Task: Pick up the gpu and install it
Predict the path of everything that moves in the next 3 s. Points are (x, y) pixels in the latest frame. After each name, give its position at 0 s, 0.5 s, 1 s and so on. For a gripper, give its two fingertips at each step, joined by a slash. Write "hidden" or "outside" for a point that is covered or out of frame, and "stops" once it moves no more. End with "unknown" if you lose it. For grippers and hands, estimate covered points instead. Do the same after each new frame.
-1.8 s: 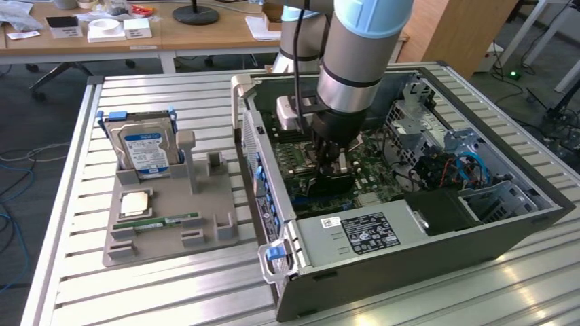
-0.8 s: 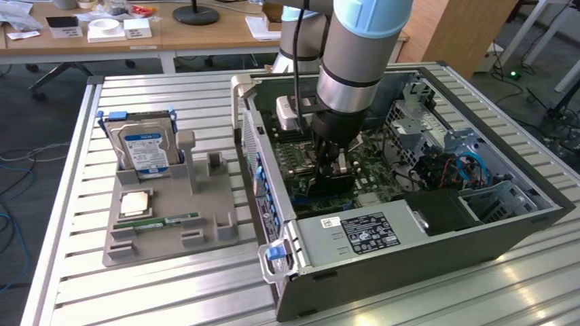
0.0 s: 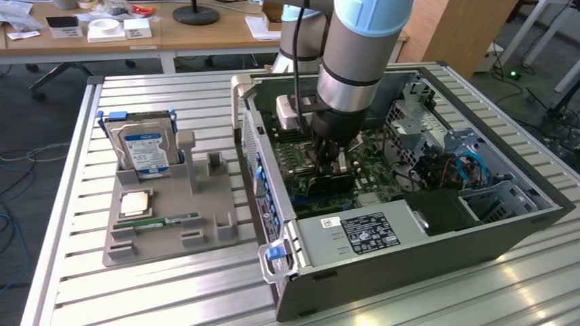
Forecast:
gripper: (318, 173)/(318, 173) (319, 169)/(319, 170) (320, 166)/(320, 166) (322, 163)/(322, 164) (323, 162)/(323, 162) (325, 161)/(325, 161) (327, 159)/(327, 159)

